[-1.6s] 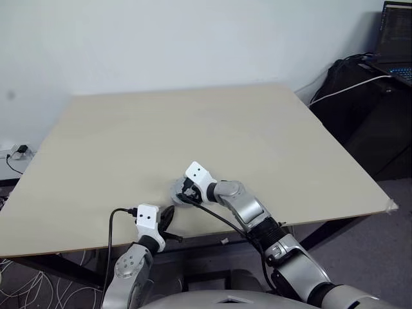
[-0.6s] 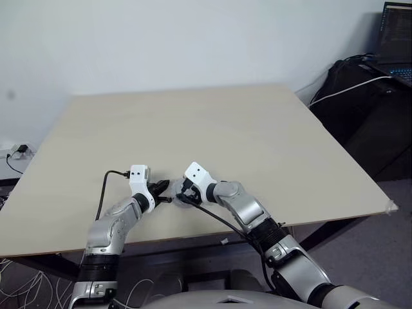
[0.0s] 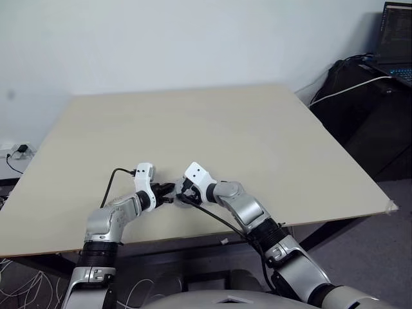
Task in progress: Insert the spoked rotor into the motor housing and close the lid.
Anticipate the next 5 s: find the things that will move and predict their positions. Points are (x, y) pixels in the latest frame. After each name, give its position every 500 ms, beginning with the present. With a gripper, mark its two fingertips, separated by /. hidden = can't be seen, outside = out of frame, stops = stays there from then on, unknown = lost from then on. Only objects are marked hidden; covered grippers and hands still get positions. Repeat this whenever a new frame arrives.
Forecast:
right gripper: (180, 195)/(191, 184) (185, 190)/(198, 179) (189, 184)/(205, 173) (200, 180)/(217, 169) (196, 188)/(209, 191) (190, 191)/(205, 198) (189, 189)/(204, 199) (187, 188)/(201, 199) (185, 187)/(198, 200) (187, 187)/(197, 200) (194, 191)/(200, 198)

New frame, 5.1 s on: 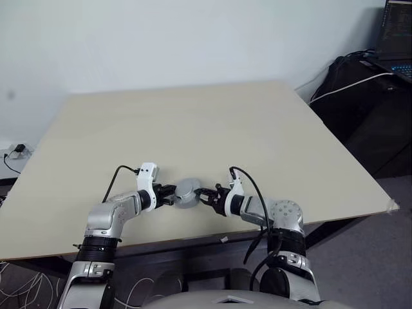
grey round motor housing: (187, 194) (186, 196) (185, 196) (182, 195) (181, 194) (180, 193) (181, 192) (180, 191) (177, 190) (173, 189) (170, 189)
grey round housing lid: (187, 190) (186, 192) (184, 192) (182, 191) (180, 191) (179, 189) (180, 188) (180, 187) (176, 186) (172, 185) (169, 185)
left gripper: (176, 187)/(174, 203) (176, 186)/(173, 203) (175, 186)/(172, 202) (172, 186)/(170, 202) (171, 185)/(169, 201) (169, 185)/(167, 201) (169, 185)/(167, 202) (167, 181)/(165, 203) (168, 181)/(167, 201) (169, 182)/(169, 199) (169, 183)/(170, 198)
right gripper: (194, 191)/(200, 199) (186, 189)/(197, 201) (182, 187)/(194, 200) (180, 186)/(192, 199) (178, 187)/(191, 199) (184, 191)/(190, 197) (185, 189)/(191, 196) (187, 186)/(192, 194) (184, 185)/(190, 193) (181, 185)/(188, 193) (179, 184)/(186, 192)

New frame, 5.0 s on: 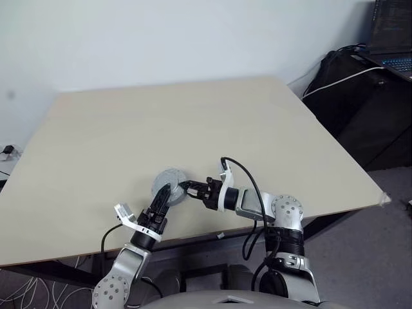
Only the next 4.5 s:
grey round motor housing: (170, 189) (170, 187) (163, 183) (145, 172) (142, 165) (148, 164) (144, 167) stops
grey round housing lid: (169, 185) (170, 183) (162, 179) (145, 169) (142, 162) (148, 161) (144, 165) stops
left gripper: (169, 183)/(170, 198) (168, 184)/(168, 197) (159, 180)/(160, 192) (142, 169)/(142, 180) (139, 160)/(140, 171) (146, 156)/(146, 169) (143, 158)/(143, 171) (140, 166)/(146, 176) (136, 177)/(152, 182) (133, 188)/(158, 189)
right gripper: (179, 184)/(186, 192) (181, 180)/(187, 187) (186, 177)/(195, 183) (191, 184)/(206, 181) (196, 191)/(214, 182) (198, 193)/(217, 183) (198, 192)/(218, 182) (207, 192)/(228, 184) (223, 193)/(246, 186) (238, 194)/(264, 189)

